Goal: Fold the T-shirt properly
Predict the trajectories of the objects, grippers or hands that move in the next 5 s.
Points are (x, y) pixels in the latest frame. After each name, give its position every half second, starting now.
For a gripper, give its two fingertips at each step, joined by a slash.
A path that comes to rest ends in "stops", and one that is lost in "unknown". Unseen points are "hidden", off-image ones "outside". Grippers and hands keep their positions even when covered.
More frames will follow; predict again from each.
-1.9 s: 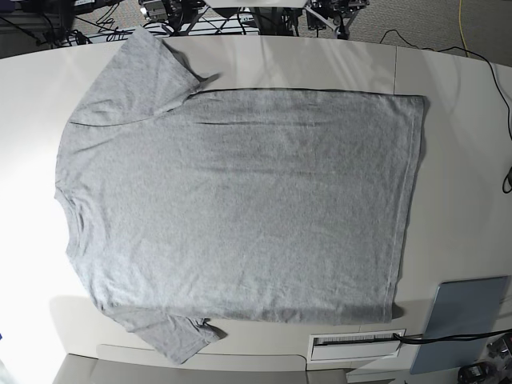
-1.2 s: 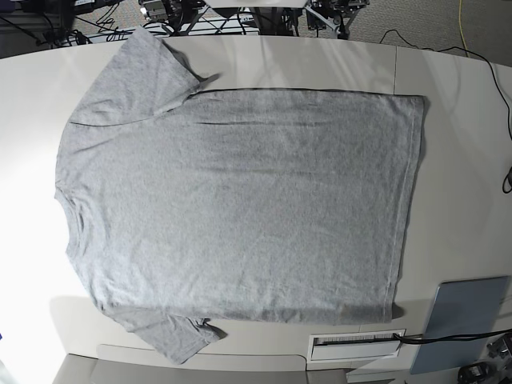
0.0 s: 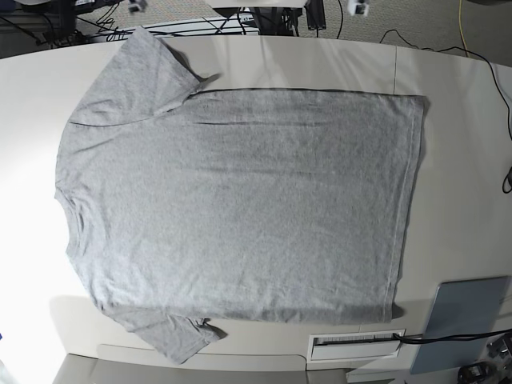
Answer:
grey T-shirt: (228, 202) (228, 202) (228, 202) (227, 202) (227, 202) (226, 202) (226, 202) (226, 203) (226, 198) (226, 185) (226, 171)
robot's left gripper: outside (385, 25)/(375, 19) (415, 100)/(398, 81) (415, 105)/(400, 83) (407, 132)/(392, 111) (391, 115)/(390, 113) (391, 113)/(390, 112) (392, 115)/(391, 114) (392, 115)/(391, 113) (392, 115)/(391, 113) (392, 77)/(391, 76)
robot's right gripper: outside outside (61, 56)/(60, 57) (66, 72)/(47, 88) (63, 81)/(44, 99) (76, 77)/(65, 98) (86, 75)/(80, 96) (102, 59)/(98, 81) (110, 87)/(107, 108) (111, 95)/(110, 96) (85, 65)/(84, 67)

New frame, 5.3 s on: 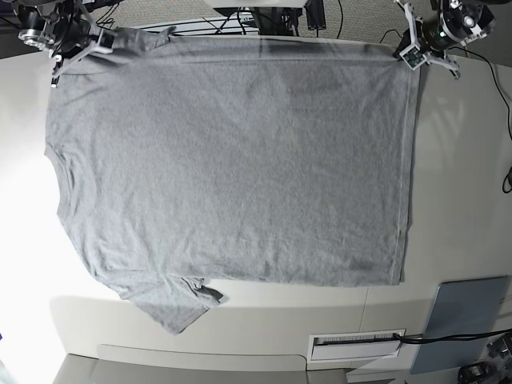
grey T-shirt: (226, 163) (228, 179) (229, 194) (229, 200) (229, 203) (229, 203) (228, 202) (227, 200) (226, 182) (225, 164) (227, 143)
robot's left gripper: (396, 53)/(395, 52) (404, 76)/(403, 75) (415, 115)/(414, 114) (412, 150)/(411, 150) (411, 167)/(410, 166) (411, 173)/(410, 172) (418, 176)/(401, 165) (404, 154)/(404, 153) (392, 150)/(391, 150) (405, 100)/(404, 100) (408, 82)/(408, 82)
robot's right gripper: (79, 44)/(79, 45) (66, 99)/(65, 101) (81, 135)/(80, 137) (80, 153)/(79, 154) (75, 159)/(73, 160) (74, 160)/(73, 161) (69, 156)/(55, 168) (82, 134)/(82, 134) (81, 120)/(80, 120) (81, 80)/(80, 80) (77, 63)/(77, 63)

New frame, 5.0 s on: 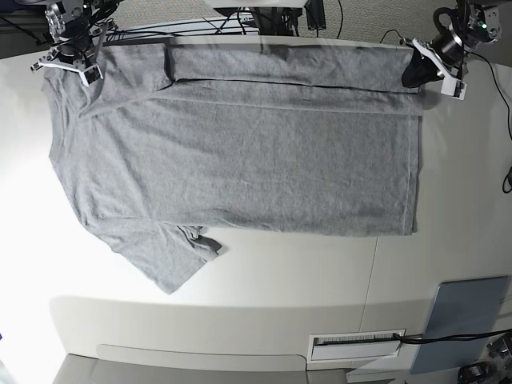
robot's left gripper: (408, 82)/(408, 82) (423, 96)/(422, 96) (450, 180)/(430, 176) (428, 222)/(410, 222) (421, 225)/(404, 226) (405, 224)/(404, 224) (404, 221)/(403, 221) (403, 222)/(402, 222) (402, 223)/(401, 223) (411, 232)/(410, 232) (405, 220)/(404, 219)
robot's right gripper: (77, 63)/(77, 63) (49, 98)/(48, 98) (73, 162)/(54, 167) (80, 174)/(62, 178) (80, 172)/(62, 176) (79, 198)/(60, 202) (104, 232)/(87, 235) (105, 223)/(90, 225) (99, 220)/(97, 220) (66, 242)/(65, 242) (79, 206)/(77, 207)

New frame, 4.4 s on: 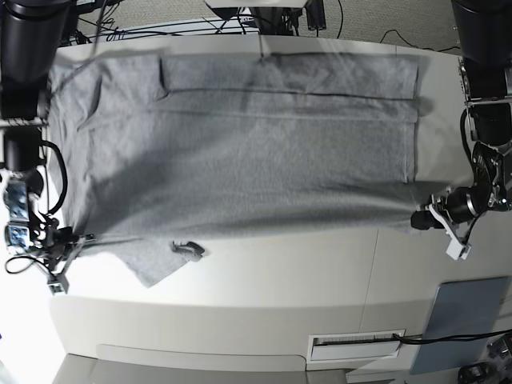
grey T-shirt: (227, 150) (227, 147) (225, 138) (220, 123) (219, 115) (219, 114) (219, 114) (219, 114) (219, 113) (222, 112) (222, 111)
robot's left gripper: (415, 228)/(414, 228) (407, 226)/(406, 226) (405, 203)/(404, 203) (423, 165)/(422, 164) (421, 135)/(420, 134) (430, 132)/(411, 126) (421, 134)/(402, 126) (417, 133)/(398, 125) stops
robot's right gripper: (75, 243)/(73, 244) (79, 211)/(78, 212) (71, 192)/(69, 192) (62, 157)/(60, 158) (69, 117)/(67, 117) (78, 111)/(63, 115) (88, 186)/(72, 187) (128, 189)/(113, 191) (124, 186)/(122, 186) (138, 150)/(136, 151) (153, 87)/(151, 88)

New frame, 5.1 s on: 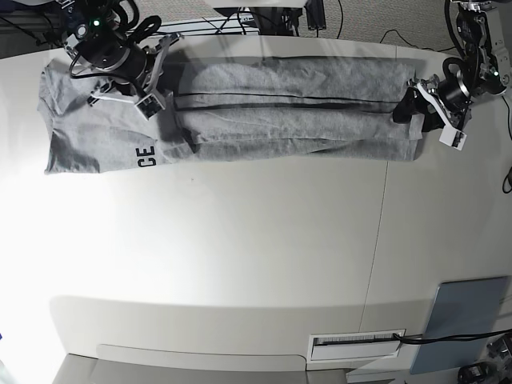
grey T-shirt: (222, 111) (223, 111) (223, 111) (242, 112) (242, 113) (224, 113) (198, 112) stops
robot's left gripper: (415, 132)/(396, 124) (416, 132)/(396, 124) (411, 125)/(392, 122) (407, 124)/(404, 124) (407, 136)/(403, 136) (294, 121)/(290, 119) (228, 120)/(224, 118) (217, 138)/(193, 121) (268, 143)/(248, 130) (240, 124)/(234, 119) (254, 114)/(251, 112)
robot's right gripper: (159, 83)/(158, 84) (172, 75)/(158, 87) (171, 92)/(157, 104) (157, 107)/(141, 118) (111, 130)/(94, 137) (81, 139)/(65, 144) (81, 139)/(64, 144) (81, 138)/(64, 143) (81, 138)/(64, 143) (31, 122)/(15, 124) (33, 123)/(18, 125)

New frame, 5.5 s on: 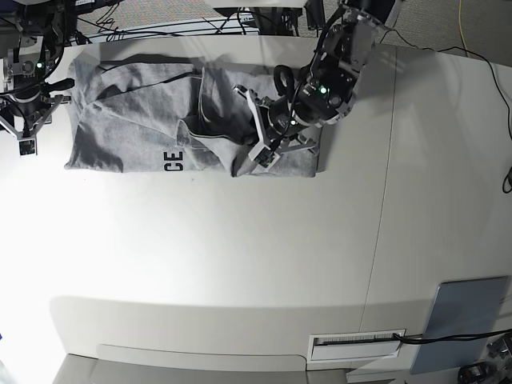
robot's left gripper: (247, 144)/(244, 142) (193, 161)/(191, 159) (230, 163)/(227, 161) (239, 134)/(237, 132) (220, 143)/(218, 140) (176, 172)/(173, 170) (190, 190)/(175, 176) (291, 186)/(274, 176) (314, 165)/(298, 156) stops
robot's right gripper: (34, 123)/(18, 125) (33, 123)/(18, 125) (34, 129)/(19, 131) (34, 131)/(19, 133) (34, 129)/(18, 131) (34, 129)/(18, 130) (69, 117)/(41, 121) (87, 120)/(63, 121) (98, 116)/(77, 116) (108, 115)/(90, 115) (93, 118)/(91, 118)

